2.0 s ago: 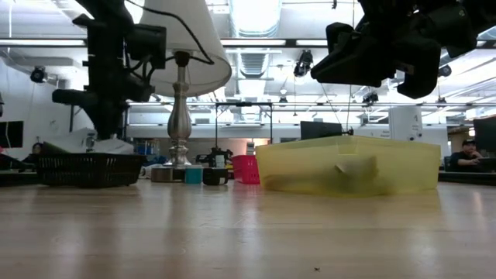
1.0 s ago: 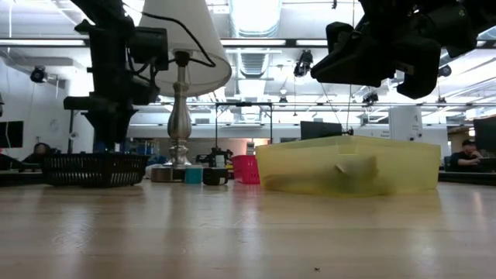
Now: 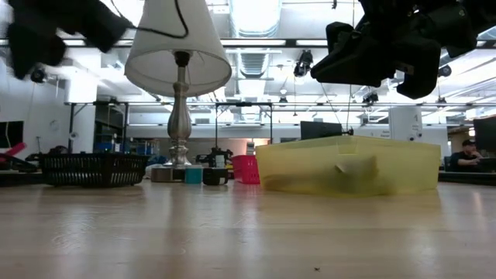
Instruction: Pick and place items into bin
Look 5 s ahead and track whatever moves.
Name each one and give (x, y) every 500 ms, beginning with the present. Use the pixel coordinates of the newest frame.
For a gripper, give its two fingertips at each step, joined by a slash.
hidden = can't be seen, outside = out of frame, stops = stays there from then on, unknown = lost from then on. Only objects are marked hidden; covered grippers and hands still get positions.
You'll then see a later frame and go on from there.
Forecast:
small white book: hidden hidden hidden hidden hidden hidden hidden hidden hidden (97, 114) (92, 128)
robot's left gripper: (27, 77)/(30, 62) outside outside outside outside outside outside outside (80, 100)/(78, 101) (105, 112)/(103, 114) (104, 128)/(101, 130)

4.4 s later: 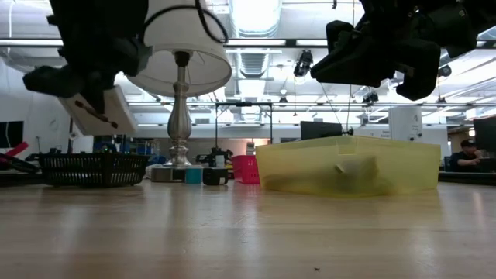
small white book: (98, 111) (93, 125) (88, 139) (84, 153) hidden hidden hidden hidden hidden hidden hidden
robot's left gripper: (106, 106)/(104, 108) (105, 123)/(102, 126) (112, 127)/(106, 134) (98, 135)/(80, 147) (107, 107)/(87, 114) (120, 114)/(103, 121) (93, 138)/(86, 141) (79, 161)/(78, 162) (119, 135)/(118, 135) (183, 114)/(182, 119) (189, 135)/(190, 146)

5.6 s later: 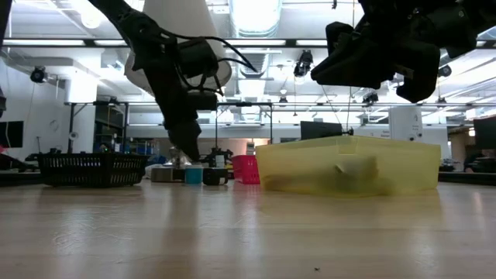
teal tape roll: (194, 175) (194, 175) (194, 175) (194, 175) (201, 175) (206, 174) (213, 161) (214, 167) (210, 176) stops
robot's left gripper: (194, 148)/(196, 157) (196, 152)/(198, 159) (186, 163)/(187, 170) (192, 160)/(195, 167) (196, 163)/(198, 166) (198, 162)/(200, 165) (205, 148)/(207, 151) (222, 130)/(224, 132) (222, 132)/(223, 133) (210, 144)/(216, 147) (206, 153)/(213, 159)

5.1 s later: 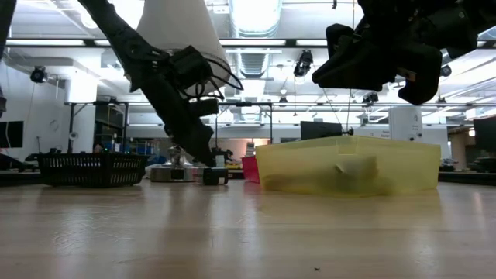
teal tape roll: (209, 176) (209, 176) (219, 160) (230, 145) (238, 133) hidden hidden hidden hidden hidden hidden
robot's left gripper: (204, 156)/(211, 162) (208, 173)/(215, 180) (210, 172)/(213, 178) (218, 153)/(221, 157) (242, 124)/(246, 125) (262, 124)/(266, 125) (262, 130)/(271, 133) (263, 127)/(276, 131) (238, 147)/(249, 151) (216, 165)/(226, 170) (216, 164)/(223, 170)

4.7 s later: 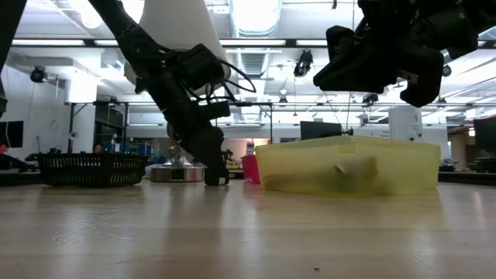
robot's left gripper: (215, 164)/(224, 171) (217, 165)/(221, 169) (219, 169)/(219, 169) (221, 166)/(221, 169) (218, 159)/(222, 168) (217, 164)/(218, 172) stops

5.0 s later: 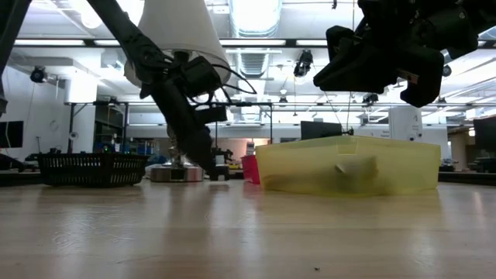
black tape roll: (219, 173) (227, 143) (245, 139) hidden hidden hidden hidden hidden hidden hidden hidden
robot's left gripper: (215, 169)/(215, 172) (221, 140)/(222, 142) (238, 135)/(240, 136) (252, 143)/(255, 145) (258, 136)/(265, 138) (267, 117)/(268, 118) (199, 95)/(198, 93) (143, 77)/(140, 75) (128, 82)/(125, 80) (124, 85)/(121, 83) (124, 86)/(121, 85)
robot's right gripper: (316, 87)/(312, 85) (316, 88)/(313, 86) (316, 88)/(313, 85) (316, 88)/(313, 86) (316, 88)/(313, 86) (316, 88)/(313, 86) (316, 88)/(313, 86) (316, 88)/(313, 85) (305, 66)/(303, 65) (316, 100)/(316, 101) (371, 75)/(371, 75)

